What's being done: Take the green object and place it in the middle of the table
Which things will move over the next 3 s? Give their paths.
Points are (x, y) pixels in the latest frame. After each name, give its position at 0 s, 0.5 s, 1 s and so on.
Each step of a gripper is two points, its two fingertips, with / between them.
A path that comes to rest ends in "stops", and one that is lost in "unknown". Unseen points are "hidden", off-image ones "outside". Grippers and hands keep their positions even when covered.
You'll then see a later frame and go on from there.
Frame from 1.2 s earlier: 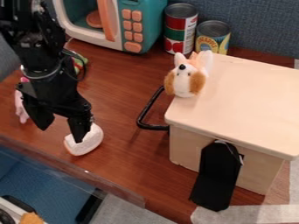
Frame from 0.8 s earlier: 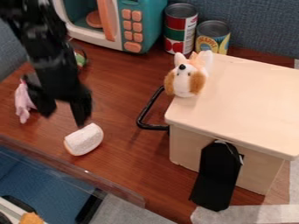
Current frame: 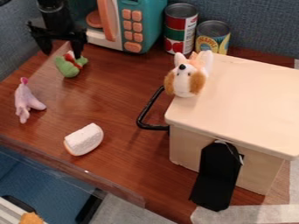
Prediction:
green plush toy: (71, 65) (69, 65) (64, 69) (84, 53) (100, 66) (116, 79) (125, 87)
black robot gripper: (47, 54)/(77, 58) (45, 63)/(73, 65) (50, 72)/(72, 72) (70, 56)/(93, 55) (79, 63)/(106, 64) (89, 71)/(119, 72) (95, 75)/(127, 77)

